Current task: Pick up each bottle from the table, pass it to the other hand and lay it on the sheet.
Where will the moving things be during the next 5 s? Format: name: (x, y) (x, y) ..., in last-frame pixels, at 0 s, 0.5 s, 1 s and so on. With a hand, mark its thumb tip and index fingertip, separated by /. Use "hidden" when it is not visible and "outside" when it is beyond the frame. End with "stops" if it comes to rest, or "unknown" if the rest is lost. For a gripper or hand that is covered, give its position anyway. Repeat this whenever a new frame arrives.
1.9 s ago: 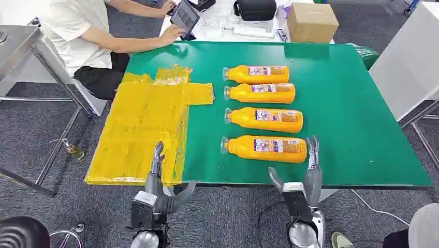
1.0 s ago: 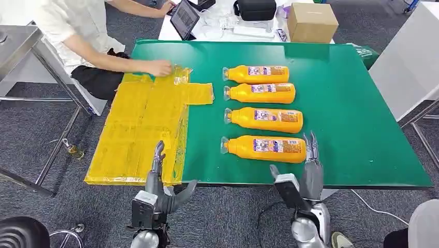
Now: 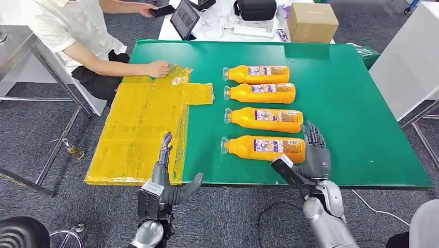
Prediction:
orange detergent bottle: (265, 149) (265, 149) (265, 149) (266, 148) (258, 150) (252, 146) (236, 150) (211, 163) (190, 172) (183, 162) (171, 155)
left robot hand: (202, 173)/(169, 133) (210, 173)/(180, 130) (217, 178)/(193, 135) (223, 182)/(203, 139) (217, 174)/(191, 134) (197, 172)/(165, 140) (192, 176)/(164, 147) (201, 180)/(182, 147) (209, 182)/(197, 145) (199, 169)/(189, 139) (184, 156)/(172, 132)
right robot hand: (281, 163)/(303, 126) (270, 162)/(279, 132) (276, 160)/(282, 133) (281, 159)/(285, 135) (277, 164)/(280, 141) (266, 170)/(273, 142) (248, 178)/(257, 147) (228, 189)/(234, 155) (210, 197)/(215, 161) (204, 200)/(210, 161) (203, 219)/(214, 179)
human hand on the left: (167, 64)/(169, 69) (165, 32)/(174, 32) (174, 46)/(182, 47) (182, 56)/(188, 59) (182, 55)/(190, 60) (183, 55)/(190, 60) (184, 54)/(190, 58) (183, 53)/(190, 55) (182, 53)/(190, 52) (182, 52)/(188, 51) (181, 52)/(186, 52)
human hand on the right: (157, 8)/(155, 14) (162, 21)/(161, 27) (172, 36)/(175, 41) (180, 48)/(185, 53) (180, 48)/(185, 53) (181, 47)/(185, 53) (182, 47)/(186, 51) (183, 45)/(187, 49) (178, 40)/(183, 43) outside (167, 3)/(171, 9)

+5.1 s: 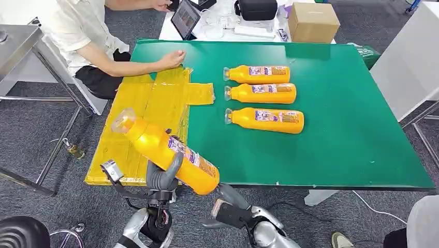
orange detergent bottle: (169, 153) (162, 138) (158, 135) (157, 140) (159, 145) (172, 148) (175, 149) (169, 148) (165, 83) (165, 65) (165, 66)
orange detergent bottle: (265, 119) (265, 119) (265, 119) (265, 119) (265, 119) (265, 119) (272, 144) (272, 149) (272, 149) (271, 146) (272, 142)
left robot hand: (181, 153)/(169, 130) (178, 147)/(150, 127) (176, 147)/(149, 125) (173, 151)/(159, 124) (175, 154)/(169, 120) (192, 150)/(179, 109) (200, 154)/(179, 110) (214, 169)/(189, 123) (224, 174)/(199, 125) (234, 179)/(213, 128) (238, 181)/(220, 132)
right robot hand: (203, 223)/(215, 184) (267, 161)/(318, 138) (290, 137)/(354, 122) (286, 140)/(344, 124) (282, 142)/(337, 127) (282, 146)/(335, 131) (264, 161)/(286, 131) (278, 172)/(291, 139) (278, 169)/(291, 136) (273, 161)/(288, 128) (274, 155)/(287, 130)
human hand on the left: (180, 52)/(185, 53) (180, 52)/(185, 53) (180, 52)/(184, 55) (179, 53)/(183, 57) (186, 63)/(190, 67) (221, 109)/(229, 112) (230, 140)/(240, 144) (186, 150)/(201, 150) (171, 89)/(183, 91) (184, 82)/(188, 87) (189, 84)/(191, 90)
human hand on the right: (167, 3)/(171, 9) (171, 24)/(172, 31) (180, 36)/(181, 44) (192, 44)/(195, 50) (203, 49)/(206, 55) (204, 49)/(208, 54) (203, 49)/(207, 55) (203, 49)/(207, 56) stops

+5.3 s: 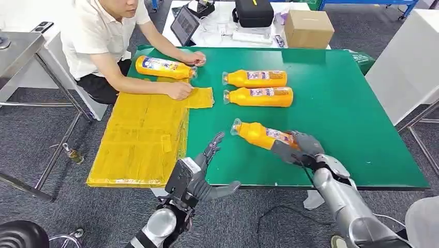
orange detergent bottle: (273, 139) (262, 142) (245, 148) (223, 153) (211, 159) (200, 158) (184, 146) (167, 135) (160, 137) (148, 145) (145, 147)
left robot hand: (239, 183)/(223, 134) (227, 171)/(202, 129) (224, 177)/(199, 140) (229, 182)/(204, 152) (228, 174)/(202, 152) (217, 162)/(192, 144) (202, 150)/(174, 132) (186, 137)/(156, 119) (176, 143)/(168, 120) (168, 155)/(167, 127) (190, 155)/(182, 121)
right robot hand: (276, 151)/(286, 132) (269, 162)/(278, 137) (252, 173)/(262, 145) (233, 184)/(242, 152) (218, 191)/(228, 158) (220, 185)/(240, 154) (242, 163)/(286, 134) (264, 141)/(332, 114) (282, 134)/(362, 111) (264, 139)/(333, 111) (254, 144)/(314, 114)
human hand on the left: (190, 85)/(191, 90) (188, 84)/(189, 90) (189, 83)/(190, 89) (189, 83)/(191, 88) (189, 83)/(191, 88) (189, 83)/(191, 88) (190, 83)/(191, 89) (190, 84)/(191, 89) (189, 84)/(190, 89) (205, 80)/(209, 84) (220, 94)/(229, 93)
bystander's human hand: outside outside outside outside outside outside outside (423, 91)/(412, 76) (398, 93)/(384, 82) (426, 85)/(415, 76) outside

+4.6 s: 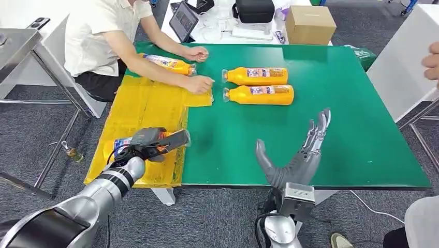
orange detergent bottle: (145, 147) (145, 147) (146, 147) (146, 147) (145, 118) (158, 80) (161, 77) stops
orange detergent bottle: (260, 95) (260, 95) (261, 133) (262, 147) (262, 149) (262, 149) (262, 148) (262, 147) (261, 146) (257, 143) (250, 141)
left robot hand: (166, 157)/(166, 129) (195, 155)/(186, 119) (199, 143)/(174, 104) (213, 154)/(184, 113) (228, 164)/(200, 119) (229, 161)/(201, 115) (233, 174)/(209, 129) (233, 173)/(210, 129) (233, 171)/(210, 128) (231, 168)/(208, 129) (228, 165)/(204, 130)
right robot hand: (259, 141)/(324, 111) (253, 145)/(311, 115) (237, 158)/(271, 124) (241, 171)/(261, 136) (254, 171)/(260, 136) (253, 164)/(254, 128) (265, 169)/(267, 134) (262, 166)/(268, 131) (260, 162)/(269, 127) (257, 158)/(266, 127) (254, 155)/(260, 129)
human hand on the left: (209, 79)/(213, 83) (223, 98)/(233, 96) (218, 133)/(229, 136) (178, 146)/(192, 151) (154, 119)/(169, 120) (163, 85)/(178, 88) (176, 92)/(189, 89) (180, 95)/(188, 95) (184, 98)/(188, 102) (184, 99)/(186, 104) (182, 99)/(184, 104)

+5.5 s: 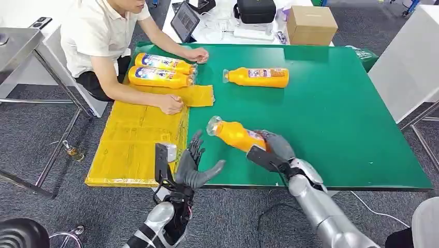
orange detergent bottle: (244, 138) (226, 142) (204, 149) (199, 147) (200, 147) (193, 140) (183, 140) (156, 137) (148, 137) (145, 142) (149, 147)
left robot hand: (224, 161)/(200, 131) (213, 159)/(189, 136) (213, 149)/(186, 125) (214, 147)/(185, 128) (216, 147)/(187, 129) (209, 138)/(182, 125) (194, 132)/(165, 123) (167, 126)/(140, 121) (167, 138)/(161, 117) (167, 150)/(165, 121) (183, 154)/(180, 118)
right robot hand: (251, 152)/(255, 131) (236, 164)/(239, 137) (217, 172)/(218, 143) (206, 173)/(214, 143) (204, 173)/(214, 144) (200, 176)/(208, 134) (195, 180)/(204, 133) (196, 178)/(203, 134) (208, 171)/(205, 131) (202, 175)/(209, 129) (201, 179)/(211, 130)
human hand on the left: (180, 99)/(182, 104) (182, 98)/(184, 103) (183, 98)/(185, 103) (184, 97)/(185, 103) (185, 97)/(186, 103) (185, 97)/(186, 103) (184, 99)/(186, 103) (190, 97)/(193, 101) (218, 78)/(226, 79) (224, 75)/(233, 75) (224, 76)/(234, 75)
bystander's human hand: outside outside outside outside outside outside outside outside (431, 67)/(420, 54) (437, 58)/(432, 50) outside

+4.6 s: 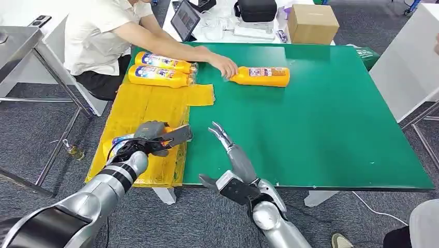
orange detergent bottle: (145, 143) (150, 148) (150, 149) (150, 149) (150, 149) (150, 104) (152, 92) stops
orange detergent bottle: (258, 77) (259, 77) (259, 107) (258, 143) (257, 144) (257, 144) (258, 142) (257, 143) (258, 142) (252, 143) (246, 145)
left robot hand: (167, 153)/(165, 123) (187, 155)/(184, 116) (204, 136)/(190, 94) (208, 137)/(192, 92) (203, 145)/(174, 108) (209, 152)/(176, 111) (215, 154)/(184, 112) (220, 156)/(190, 113) (222, 156)/(193, 112) (215, 162)/(186, 122) (207, 169)/(180, 132)
right robot hand: (200, 176)/(209, 128) (202, 180)/(211, 130) (204, 180)/(217, 134) (218, 173)/(217, 135) (230, 171)/(246, 132) (274, 154)/(284, 117) (272, 156)/(285, 123) (270, 158)/(281, 126) (267, 156)/(274, 129) (265, 159)/(270, 133) (263, 162)/(266, 137)
human hand on the left: (224, 75)/(233, 75) (224, 76)/(234, 75) (222, 108)/(230, 111) (212, 144)/(224, 147) (169, 141)/(184, 146) (144, 112)/(159, 114) (150, 108)/(164, 108) (145, 120)/(147, 127) stops

